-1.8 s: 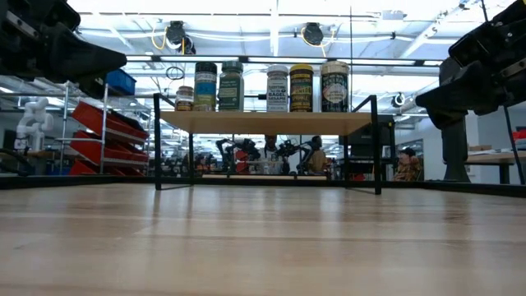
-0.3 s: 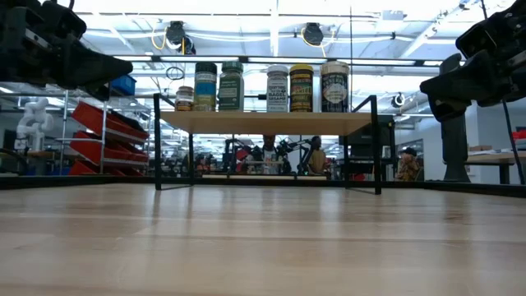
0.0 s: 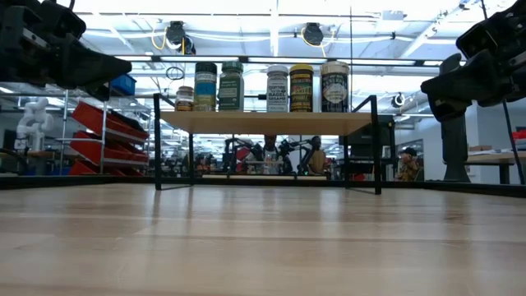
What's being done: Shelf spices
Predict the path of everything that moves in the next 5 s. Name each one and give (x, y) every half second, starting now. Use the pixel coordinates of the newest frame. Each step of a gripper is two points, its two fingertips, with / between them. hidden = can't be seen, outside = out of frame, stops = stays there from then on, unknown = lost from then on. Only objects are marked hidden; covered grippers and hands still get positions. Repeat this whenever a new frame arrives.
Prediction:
robot's right gripper: (421, 90)/(421, 90) (418, 77)/(418, 77) (419, 72)/(419, 72) stops

